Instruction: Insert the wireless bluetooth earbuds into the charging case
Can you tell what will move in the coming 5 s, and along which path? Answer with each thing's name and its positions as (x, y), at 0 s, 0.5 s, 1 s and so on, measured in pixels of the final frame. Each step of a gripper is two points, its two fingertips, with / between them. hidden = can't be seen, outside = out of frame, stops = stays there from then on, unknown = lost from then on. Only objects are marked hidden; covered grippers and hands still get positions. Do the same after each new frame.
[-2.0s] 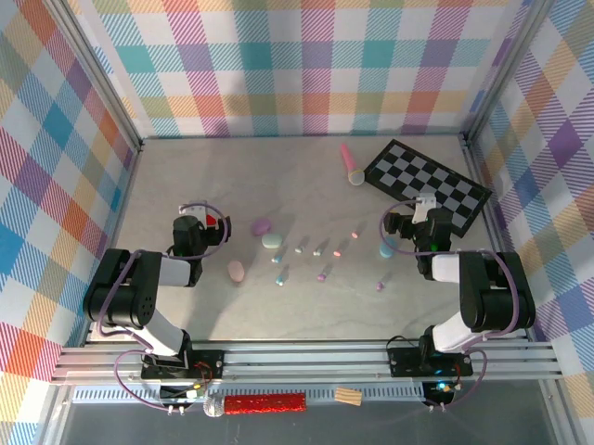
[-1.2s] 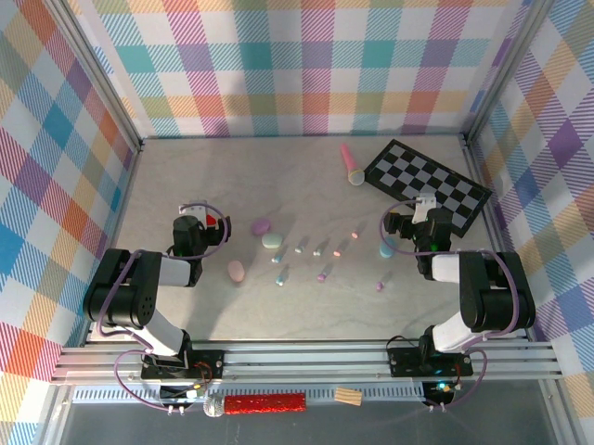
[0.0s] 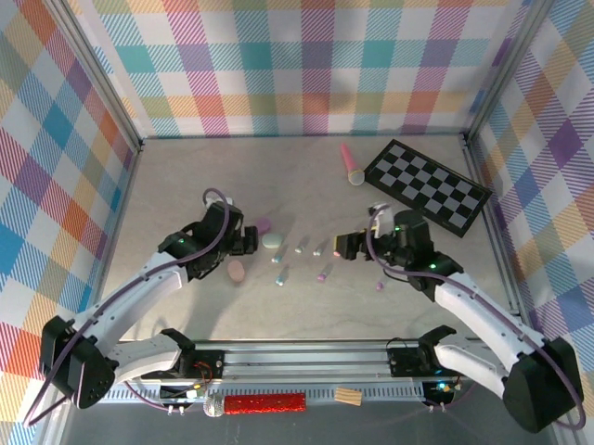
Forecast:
pink charging case: (236, 271) hidden hidden hidden hidden hidden hidden hidden hidden (291, 249) (298, 251)
robot's left gripper: (213, 235)/(249, 234) (211, 274)/(240, 264) (226, 278)/(250, 271) (229, 280)/(249, 274) (233, 277)/(246, 273) (228, 276)/(247, 271) (228, 274)/(241, 270) (228, 264)/(241, 262) (263, 249)/(276, 253) (296, 253)/(304, 261) (302, 254)/(309, 264)
robot's right gripper: (336, 238)/(361, 232) (310, 260)/(333, 250) (312, 261)/(336, 252) (313, 260)/(337, 252) (312, 262)/(337, 254) (311, 264)/(335, 256) (311, 265)/(335, 258) (309, 261)/(334, 256) (312, 246)/(334, 250) (308, 241)/(322, 249) (303, 250)/(310, 255)

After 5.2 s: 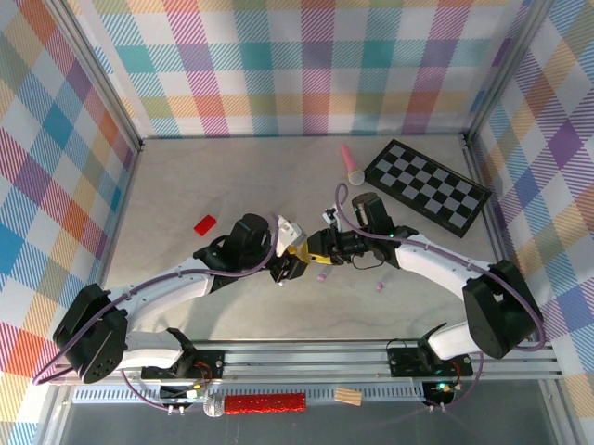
pink charging case: (301, 252) (300, 252) (311, 222) (313, 220) (314, 217) (315, 214) (317, 218) (318, 223) stops
robot's left gripper: (301, 253)/(309, 263) (299, 245)/(311, 264) (292, 224)/(312, 252) (305, 216)/(319, 240) (311, 212)/(321, 230) (314, 210)/(322, 225) (317, 214)/(323, 226) (315, 218)/(320, 230) (318, 226)/(321, 238) stops
robot's right gripper: (303, 251)/(309, 256) (305, 250)/(308, 253) (318, 223)/(318, 226) (321, 219)/(321, 223) (323, 216)/(322, 221) (324, 213)/(322, 217) (325, 212)/(322, 223) (331, 202)/(344, 199) (324, 243)/(336, 213) (321, 238)/(336, 207) (324, 228)/(343, 199)

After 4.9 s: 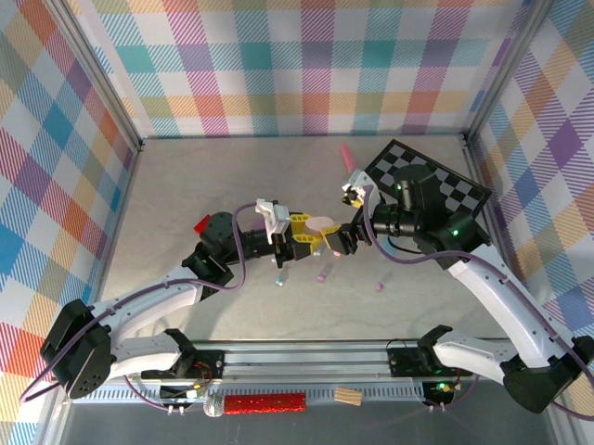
robot's left gripper: (318, 226)/(322, 238) (319, 232)/(322, 243) (320, 236)/(322, 248) (321, 236)/(322, 252) (324, 225)/(328, 255) (327, 223)/(330, 247) (329, 228)/(331, 243) (329, 227)/(331, 245) (330, 230)/(331, 243) (330, 228)/(331, 240) (318, 226)/(320, 238)
robot's right gripper: (324, 230)/(343, 201) (328, 214)/(345, 192) (324, 223)/(332, 207) (326, 223)/(326, 222) (333, 217)/(333, 216) (333, 215)/(333, 214) (332, 215)/(333, 214) (331, 217)/(332, 216) (331, 217)/(331, 216) (328, 227)/(340, 201) (368, 208)/(389, 193)

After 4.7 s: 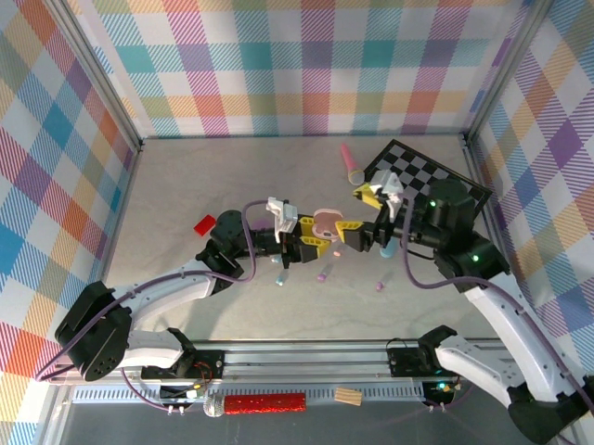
pink charging case: (328, 224) (308, 214) (286, 200) (263, 190) (250, 185) (252, 187) (256, 190) (259, 193) (278, 203) (294, 208) (304, 212)
pink earbud: (337, 253) (337, 253) (337, 253) hidden hidden hidden hidden hidden (352, 242) (348, 233) (329, 223)
robot's left gripper: (328, 230)/(329, 241) (314, 222)/(316, 233) (287, 205)/(292, 215) (261, 192)/(267, 201) (253, 190)/(259, 200) (255, 192)/(260, 202) (255, 193)/(260, 202) (258, 196)/(264, 206) (281, 208)/(286, 219) (295, 213)/(299, 224) (305, 217)/(308, 228)
robot's right gripper: (338, 222)/(354, 195) (369, 207)/(389, 203) (349, 233)/(373, 230) (339, 251)/(355, 240) (335, 255)/(344, 245) (335, 255)/(341, 247) (338, 252)/(341, 248) (343, 237)/(348, 235) (351, 239)/(355, 239) (348, 231)/(351, 231) (329, 217)/(332, 216)

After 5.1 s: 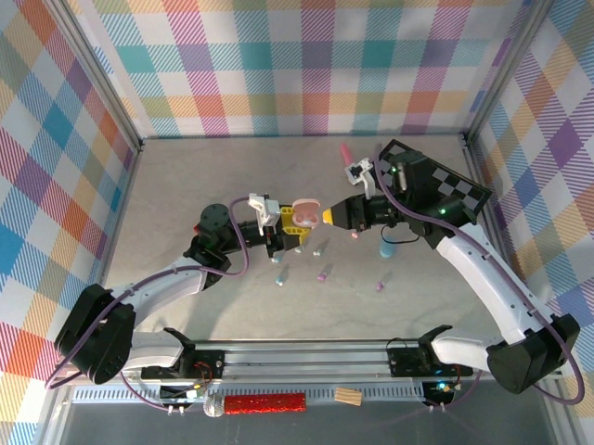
pink charging case: (306, 213) (308, 214) (308, 213) (307, 211) (294, 206) stops
pink earbud: (325, 221) (314, 221) (311, 221) (308, 221) (296, 214) stops
pink earbud: (355, 235) (355, 235) (355, 235) (355, 235) hidden hidden hidden (354, 227) stops
robot's left gripper: (307, 217)/(310, 229) (309, 218)/(311, 230) (309, 217)/(311, 229) (308, 216)/(311, 228) (295, 210)/(299, 221) stops
robot's right gripper: (325, 216)/(328, 214) (315, 216)/(318, 215) (313, 216)/(318, 214) (321, 224)/(330, 216) (346, 226)/(359, 225) (343, 230)/(356, 238) (342, 232)/(354, 239) (346, 220)/(358, 227) (350, 218)/(360, 224) (350, 220)/(356, 224) (350, 221)/(353, 224)

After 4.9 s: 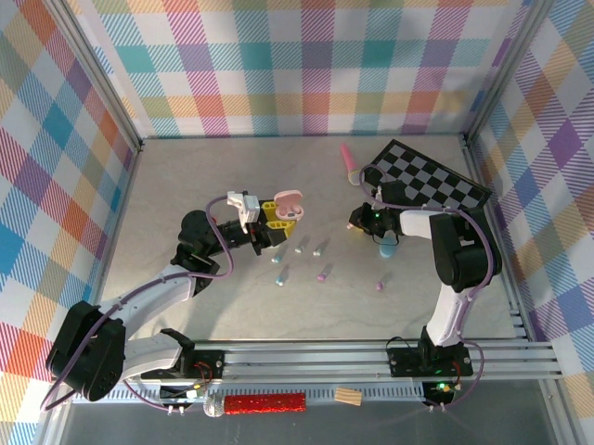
pink charging case: (289, 205) (294, 207) (301, 203) (309, 202) (310, 201) (310, 202) (309, 201) (310, 204) (310, 204) (309, 201) (309, 198)
pink earbud: (291, 214) (298, 215) (305, 210) (314, 209) hidden hidden hidden (315, 212) hidden hidden hidden
pink earbud: (350, 225) (354, 220) (356, 211) (326, 203) (312, 206) hidden hidden (307, 210) hidden hidden hidden
robot's left gripper: (290, 209)/(294, 221) (295, 210)/(300, 222) (301, 207)/(307, 218) (308, 205)/(315, 215) (309, 204)/(315, 215) (309, 205)/(315, 215) (308, 205)/(315, 215) (309, 205)/(316, 216) (311, 211)/(317, 222) (310, 205)/(317, 216) (310, 197)/(316, 208)
robot's right gripper: (350, 221)/(353, 224) (354, 215)/(358, 217) (358, 204)/(362, 206) (328, 195)/(332, 195) (311, 200)/(315, 199) (305, 203)/(310, 202) (301, 203)/(310, 201) (316, 192)/(327, 190) (309, 189)/(319, 187) (321, 190)/(337, 189) (312, 188)/(317, 197)

